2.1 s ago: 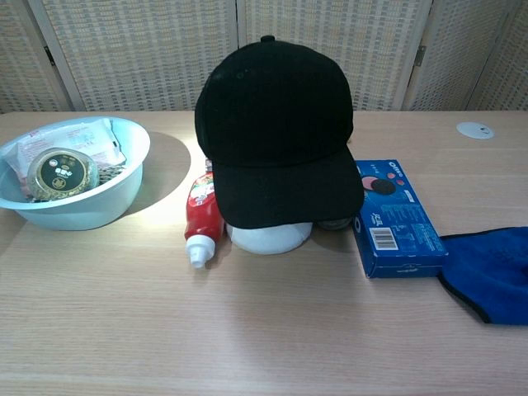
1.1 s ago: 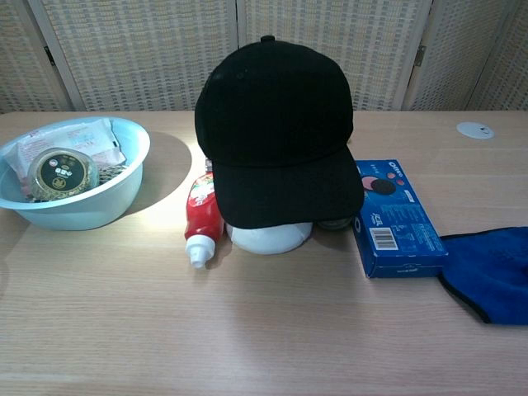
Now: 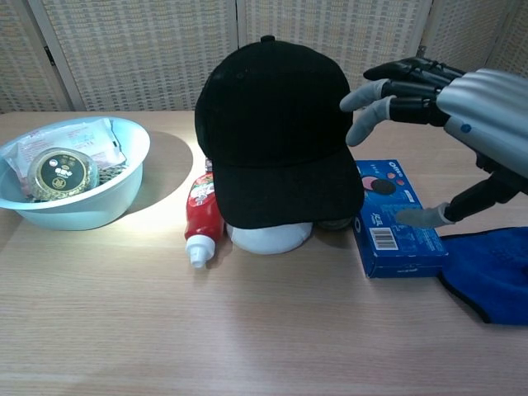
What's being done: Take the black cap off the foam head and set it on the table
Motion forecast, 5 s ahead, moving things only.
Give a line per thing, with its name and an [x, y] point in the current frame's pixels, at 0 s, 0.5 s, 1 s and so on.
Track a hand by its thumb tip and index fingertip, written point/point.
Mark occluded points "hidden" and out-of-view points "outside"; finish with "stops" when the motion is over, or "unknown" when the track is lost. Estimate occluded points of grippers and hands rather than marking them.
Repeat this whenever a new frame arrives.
black baseball cap: [278, 134] [278, 134] [277, 134] [274, 130] [269, 122] [272, 113] [268, 100] [266, 87] [264, 64] [252, 48] [228, 32]
five-fingered robot hand: [398, 217]/[351, 142] [360, 225]/[312, 154] [327, 229]/[278, 158] [305, 218]/[258, 154] [299, 199]/[256, 150] [304, 172]/[285, 153] [303, 127]/[287, 110] [304, 78]/[287, 64] [308, 12]/[291, 4] outside outside

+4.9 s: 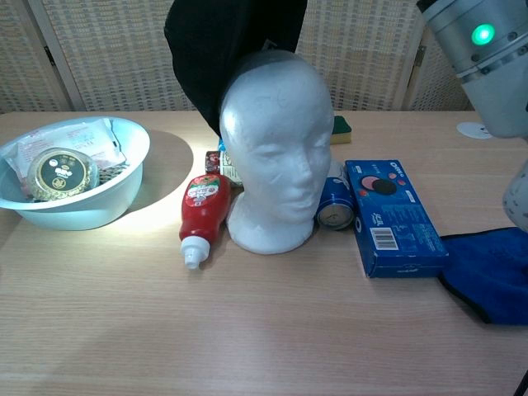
black baseball cap: [233, 35] [205, 18] [246, 2] [314, 15] [356, 55] [370, 87] [380, 104] [388, 127] [392, 144] [399, 160] [406, 178]
five-fingered robot hand: outside outside outside outside [399, 3]/[388, 0] [400, 26]/[391, 15] [409, 77]/[402, 66] [423, 139]/[418, 114] [432, 184]/[410, 106] [441, 221]/[397, 119] [465, 246]/[409, 148]

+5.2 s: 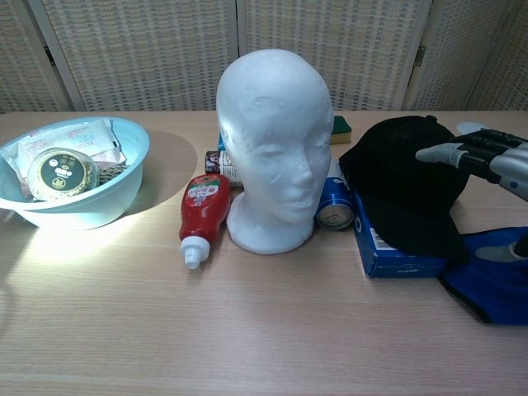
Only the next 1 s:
five-fingered robot hand: [478, 252]/[418, 155] [519, 198]/[490, 98] outside

